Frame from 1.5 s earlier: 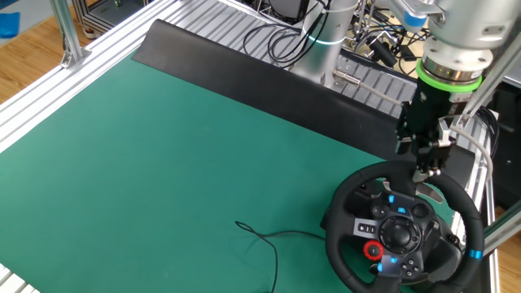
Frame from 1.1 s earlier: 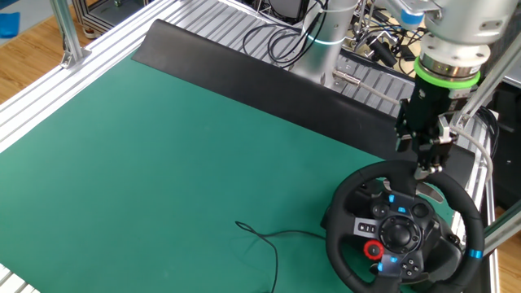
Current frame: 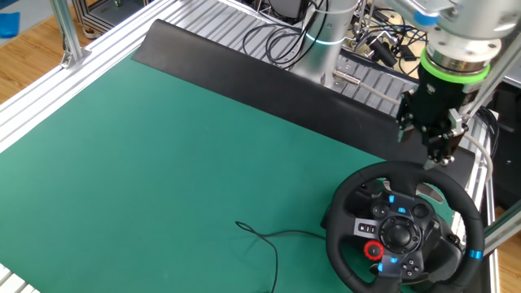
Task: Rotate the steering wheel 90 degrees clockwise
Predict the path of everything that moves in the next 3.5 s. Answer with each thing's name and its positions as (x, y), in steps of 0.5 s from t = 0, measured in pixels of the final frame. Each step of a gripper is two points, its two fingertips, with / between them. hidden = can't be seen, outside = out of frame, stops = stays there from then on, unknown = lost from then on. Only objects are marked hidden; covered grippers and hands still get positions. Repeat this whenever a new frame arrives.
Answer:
black two-finger gripper: (401, 142)/(427, 169) (399, 142)/(427, 168) (401, 146)/(424, 166) (402, 146)/(422, 167) (403, 144)/(422, 168) (386, 139)/(409, 165) (358, 132)/(387, 159) (331, 125)/(365, 154)

